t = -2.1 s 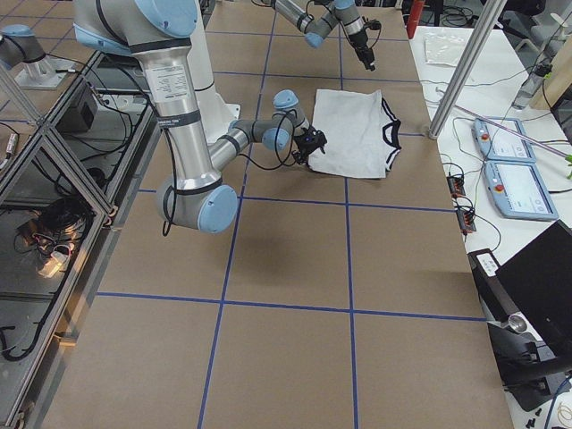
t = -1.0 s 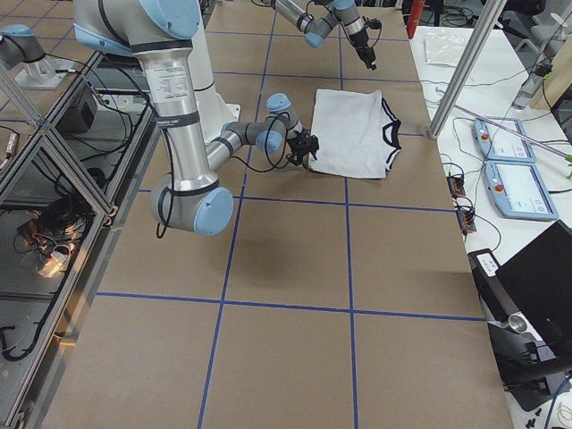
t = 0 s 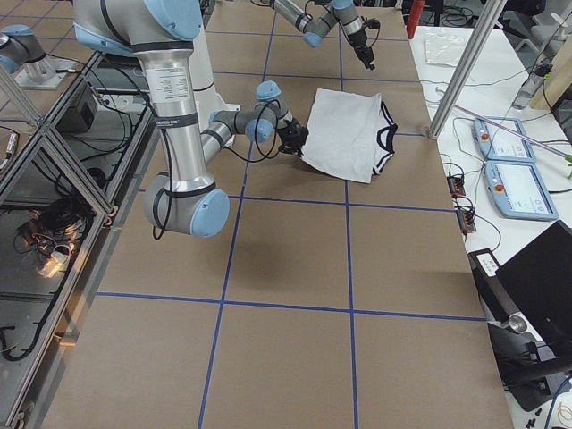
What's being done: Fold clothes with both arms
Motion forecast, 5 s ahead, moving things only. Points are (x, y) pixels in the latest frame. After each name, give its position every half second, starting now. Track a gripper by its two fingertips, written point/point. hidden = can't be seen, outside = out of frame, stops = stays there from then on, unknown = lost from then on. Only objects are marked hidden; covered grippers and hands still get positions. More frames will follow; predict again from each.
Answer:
light grey shirt with black trim: (348, 136) (323, 139) (299, 143) (275, 146) (272, 147) (272, 147) (279, 144) (291, 140) (303, 136) (314, 134) (319, 133)
robot's left gripper: (369, 68)/(373, 70) (359, 70)/(364, 70) (331, 75)/(338, 76) (302, 85)/(310, 89) (290, 92)/(298, 97) (284, 96)/(291, 102) (285, 99)/(288, 102) (294, 98)/(294, 99) (332, 93)/(332, 93) (364, 101)/(364, 101) (366, 96)/(371, 98)
robot's right gripper: (302, 156)/(302, 156) (248, 142)/(248, 143) (211, 137)/(206, 140) (241, 133)/(223, 142) (278, 129)/(260, 139) (284, 128)/(266, 139) (285, 121)/(268, 133) (286, 117)/(269, 129) (286, 116)/(269, 128) (289, 116)/(272, 128) (291, 116)/(274, 128)

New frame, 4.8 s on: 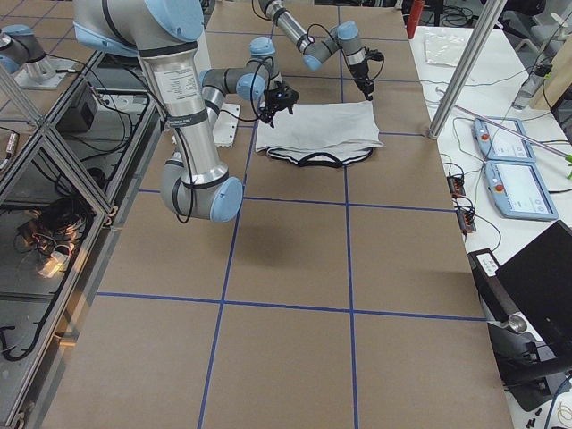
robot's left gripper: (369, 99)/(371, 100) (356, 84)/(363, 85) (351, 79)/(358, 80) (351, 79)/(358, 81) (351, 80)/(358, 81) (349, 80)/(357, 81) (347, 80)/(355, 81) (311, 85)/(319, 85) (279, 94)/(287, 96) (267, 100)/(274, 104) (264, 102)/(270, 106)
robot's right gripper: (291, 115)/(273, 127) (289, 122)/(273, 135) (285, 130)/(269, 142) (279, 136)/(263, 147) (275, 141)/(260, 151) (271, 146)/(264, 151) (269, 146)/(268, 146) stops

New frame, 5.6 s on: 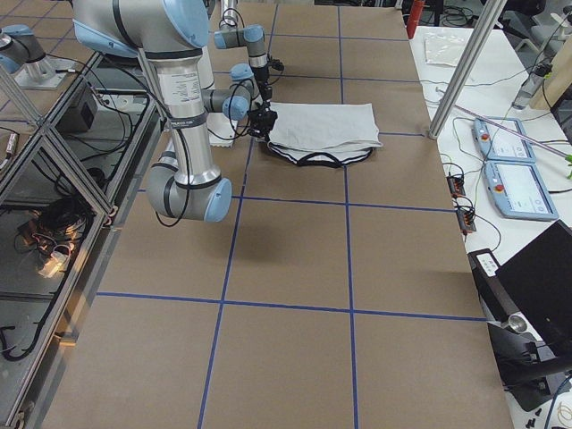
light grey shirt with black trim: (319, 133) (318, 132) (317, 131) (318, 131) (327, 133) (334, 134) (339, 134) (343, 133) stops
robot's left gripper: (265, 105)/(269, 107) (267, 104)/(267, 104) (264, 93)/(264, 93) (283, 83)/(284, 83) (318, 79)/(318, 79) (337, 89)/(338, 89) (358, 91)/(359, 91) (369, 80)/(376, 83) (367, 65)/(370, 69) (359, 31)/(356, 37) outside/(353, 5)
robot's right gripper: (268, 141)/(268, 141) (268, 141)/(268, 141) (261, 134)/(260, 135) (281, 125)/(280, 126) (316, 123)/(316, 124) (339, 129)/(338, 129) (364, 134)/(362, 136) (396, 136)/(387, 150) (397, 158)/(390, 176) (377, 197)/(379, 218) (359, 226)/(362, 253)

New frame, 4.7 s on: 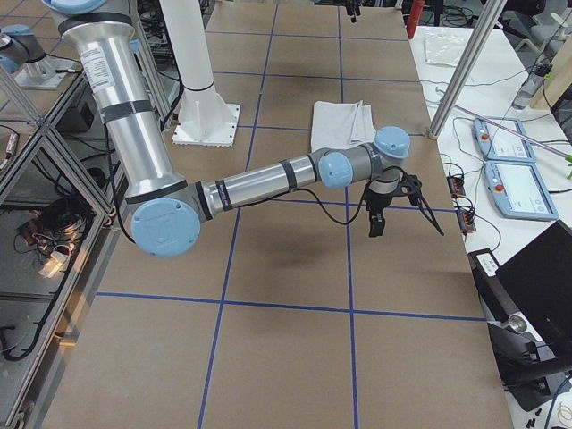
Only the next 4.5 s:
robot's left gripper: (358, 17)/(354, 23) outside outside outside stops
robot's right gripper: (369, 211)/(373, 235) (352, 232)/(355, 260) (340, 235)/(343, 264) (338, 234)/(342, 262) stops

